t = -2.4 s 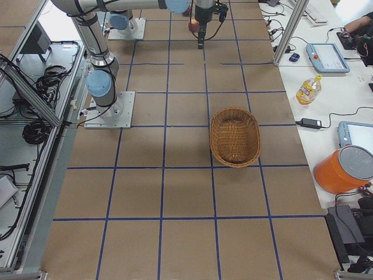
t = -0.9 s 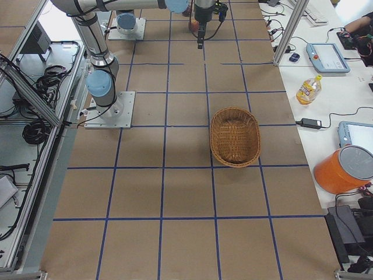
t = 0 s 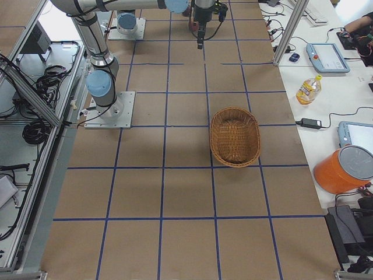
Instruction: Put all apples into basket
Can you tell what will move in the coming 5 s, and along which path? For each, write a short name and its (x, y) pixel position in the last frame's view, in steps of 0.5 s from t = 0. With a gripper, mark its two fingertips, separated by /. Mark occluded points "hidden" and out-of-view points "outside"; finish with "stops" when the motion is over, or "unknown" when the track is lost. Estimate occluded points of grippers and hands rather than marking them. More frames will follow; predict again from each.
red-yellow apple: (194, 26) (195, 24) (196, 28) (198, 46) (197, 51) (197, 56) (196, 61) (196, 61) (196, 61) (197, 61) (198, 59)
robot's left gripper: (195, 20)/(195, 26) (195, 21)/(195, 26) (201, 29)/(202, 34) (197, 50)/(198, 56) (197, 56)/(198, 63) (203, 33)/(204, 41) (202, 3)/(200, 10) outside/(191, 4) (189, 7)/(185, 10) (188, 10)/(184, 13) (192, 6)/(188, 9)
robot's right gripper: (201, 38)/(200, 49) (200, 39)/(199, 50) (201, 39)/(199, 50) (202, 39)/(200, 51) (202, 40)/(201, 52) (203, 46)/(202, 58) (204, 49)/(202, 60) (203, 46)/(199, 57) (203, 47)/(198, 57) (202, 53)/(196, 61) (200, 59)/(195, 67)

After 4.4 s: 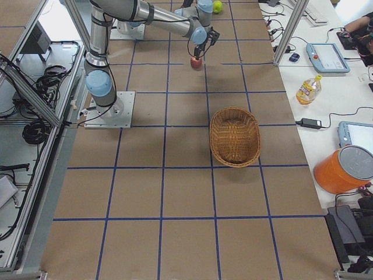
red-yellow apple: (196, 61) (198, 59) (200, 57) (206, 65) (219, 86) (230, 107) (232, 127) (233, 133) stops
dark red apple: hidden hidden hidden (199, 15) (203, 32) (205, 47) (203, 57) stops
robot's left gripper: (188, 10)/(184, 12) (190, 7)/(187, 10) (198, 3)/(195, 7) (201, 13)/(199, 16) (206, 29)/(205, 34) (206, 48)/(206, 53) (205, 55)/(205, 61) (207, 49)/(208, 55) (210, 30)/(212, 36) (214, 8)/(213, 15) (216, 1)/(214, 7)
robot's right gripper: (202, 52)/(197, 61) (201, 58)/(195, 66) (201, 58)/(196, 65) (212, 58)/(207, 65) (227, 80)/(224, 90) (234, 103)/(234, 114) (237, 124)/(239, 136) (234, 129)/(235, 141) (235, 123)/(236, 137) (232, 78)/(232, 90) (218, 47)/(217, 58)

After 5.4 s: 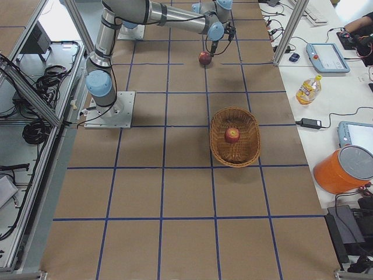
dark red apple: (205, 58) (205, 58) (205, 58) (209, 58) (214, 57) (225, 76) (237, 111) (241, 130) (241, 141) (241, 147) (241, 147)
green apple: hidden hidden (217, 6) (218, 5) (218, 4) (218, 9) (216, 21) (214, 36) (210, 52) (208, 60) (209, 60)
robot's left gripper: outside/(215, 5) outside/(217, 6) (220, 3)/(216, 9) (219, 4)/(215, 10) (219, 3)/(215, 8) (218, 5)/(216, 10) (216, 22)/(215, 27) (212, 44)/(212, 49) (208, 55)/(208, 61) (211, 46)/(213, 53) (213, 14)/(214, 21)
robot's right gripper: (214, 46)/(211, 56) (207, 50)/(204, 59) (205, 52)/(202, 61) (204, 53)/(202, 62) (214, 50)/(210, 59) (232, 73)/(228, 85) (234, 110)/(234, 123) (238, 133)/(238, 147) (239, 137)/(239, 151) (234, 115)/(233, 130) (229, 70)/(226, 82)

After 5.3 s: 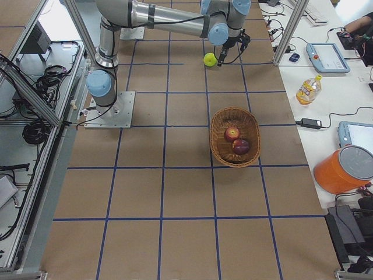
green apple: (210, 60) (210, 60) (210, 60) (209, 60) (210, 58) (218, 64) (232, 81) (235, 94) (234, 107) (234, 118) (234, 117)
robot's left gripper: outside/(211, 6) outside outside outside outside outside outside/(203, 1) stops
robot's right gripper: (224, 55)/(220, 66) (215, 48)/(209, 56) (211, 49)/(206, 58) (212, 53)/(208, 62) (211, 56)/(208, 63) (221, 53)/(218, 61) (235, 80)/(234, 90) (241, 104)/(241, 114) (235, 112)/(235, 123) (232, 101)/(232, 114) (220, 60)/(217, 72)

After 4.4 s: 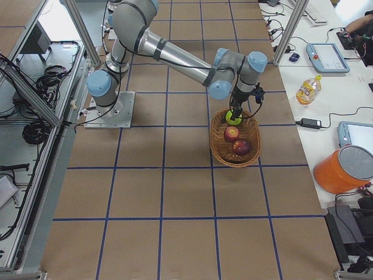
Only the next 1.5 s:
robot's right gripper: (232, 106)/(232, 119) (223, 68)/(220, 80) (207, 41)/(204, 52) (195, 43)/(193, 55)

